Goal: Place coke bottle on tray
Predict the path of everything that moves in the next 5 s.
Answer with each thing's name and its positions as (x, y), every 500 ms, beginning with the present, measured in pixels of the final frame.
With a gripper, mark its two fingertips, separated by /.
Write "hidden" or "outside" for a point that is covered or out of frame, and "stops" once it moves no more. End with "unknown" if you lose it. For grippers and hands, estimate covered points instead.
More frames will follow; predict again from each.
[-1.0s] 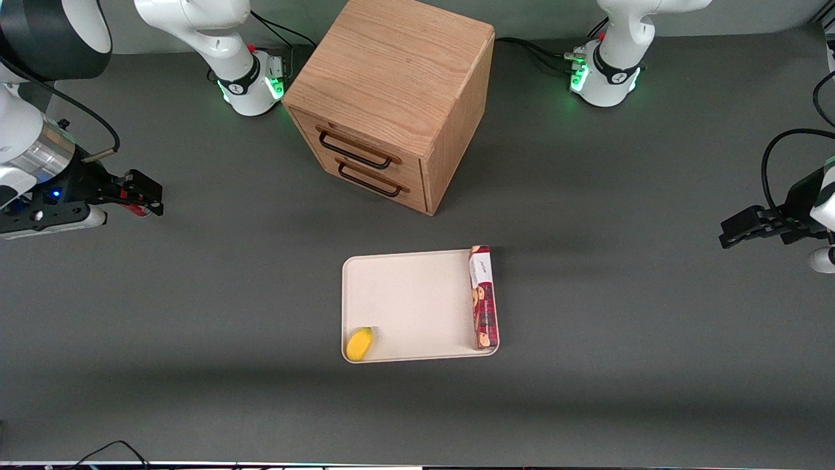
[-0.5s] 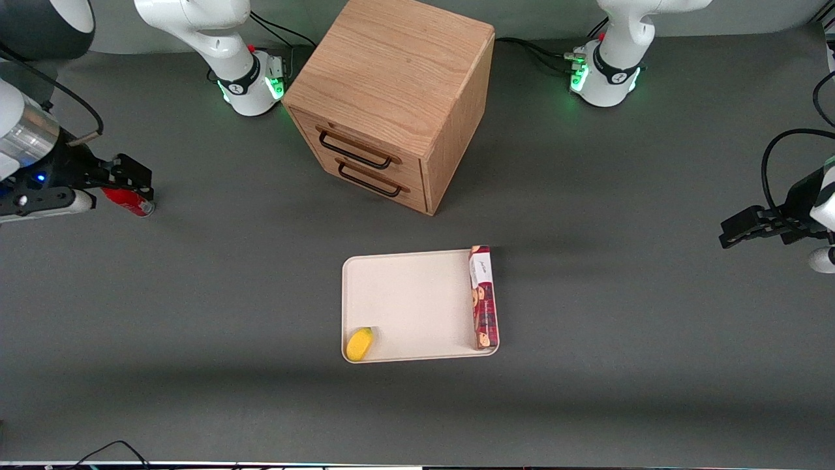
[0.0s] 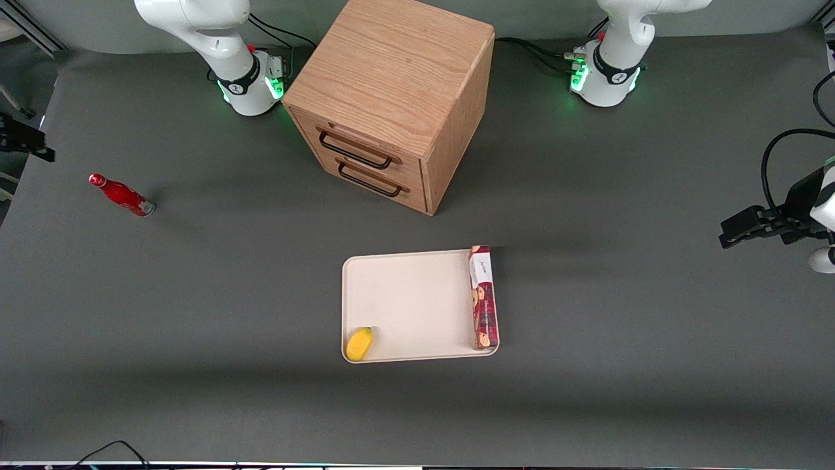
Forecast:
red coke bottle: (123, 196) (123, 196) (123, 196) (123, 196) (113, 195) (88, 195) (104, 201) (263, 237) (333, 273) (356, 282) (359, 281)
gripper: outside/(52, 158) (50, 188)/(89, 182) (85, 189)/(120, 184) (90, 184)/(116, 179) (97, 183)/(109, 181) (53, 180)/(67, 176) (69, 179)/(87, 174) (242, 219)/(259, 219) (320, 260)/(333, 263) (346, 266)/(359, 270) (338, 269)/(363, 277)

